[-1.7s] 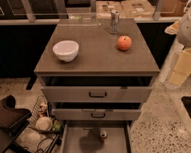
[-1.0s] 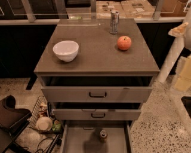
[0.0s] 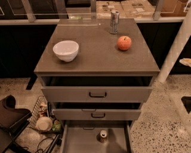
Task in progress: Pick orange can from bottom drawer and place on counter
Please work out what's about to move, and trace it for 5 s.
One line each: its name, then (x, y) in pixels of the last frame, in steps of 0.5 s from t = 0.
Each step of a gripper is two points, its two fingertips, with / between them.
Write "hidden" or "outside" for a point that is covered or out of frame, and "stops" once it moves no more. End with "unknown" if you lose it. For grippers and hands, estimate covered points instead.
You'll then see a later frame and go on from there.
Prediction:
robot gripper: (180, 61)/(190, 120) (180, 75)/(188, 136) (179, 80)/(184, 140) (176, 92)/(173, 143) (168, 103)/(164, 149) (160, 113)/(157, 152) (154, 120)/(152, 152) (151, 122)/(147, 152) (147, 126)/(143, 152) (142, 130)/(137, 152) (136, 130)/(130, 152)

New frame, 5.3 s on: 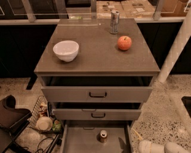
robot gripper: (133, 129)/(127, 152) (127, 128)/(122, 152) (122, 128)/(116, 152) (117, 127)/(112, 152) (115, 126)/(109, 152) (113, 125)/(106, 151) (109, 123)/(102, 149) (104, 126)/(99, 145) (100, 128)/(97, 141) (99, 129)/(96, 140) (99, 129)/(96, 139)

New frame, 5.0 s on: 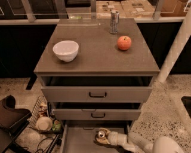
orange can: (102, 137) (102, 137) (103, 140) (104, 142) (103, 145) (103, 144) (104, 138) (103, 133) (102, 131) (101, 128) (99, 120)
robot gripper: (99, 129)/(96, 139) (98, 130)/(96, 139) (99, 132)/(97, 143) (99, 135)/(98, 146) (98, 136)/(97, 149) (98, 135)/(96, 148) (98, 128)/(96, 142) (98, 123)/(96, 136) (97, 121)/(94, 134) (95, 118)/(92, 131) (94, 109)/(90, 122)

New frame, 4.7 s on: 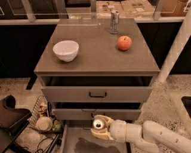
orange can: (100, 127) (99, 117) (98, 105) (97, 92) (96, 79) (93, 68) (90, 57) (90, 46) (93, 36) (94, 29) (95, 23)
robot gripper: (94, 117)/(91, 129) (94, 105)/(90, 118) (92, 92)/(88, 105) (90, 79)/(85, 92) (89, 65)/(83, 79) (87, 54)/(81, 67) (85, 43)/(78, 55) (85, 32)/(78, 43) (89, 23)/(82, 32) (90, 17)/(84, 25) (91, 12)/(85, 19)

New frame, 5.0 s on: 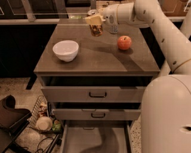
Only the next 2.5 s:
orange can: (95, 23) (95, 26) (95, 29) (94, 31) (94, 32) (94, 33)
robot gripper: (91, 12)/(85, 19) (91, 15)/(85, 21) (91, 18)/(85, 24) (91, 21)/(85, 26) (91, 22)/(85, 26) (90, 22)/(85, 27)

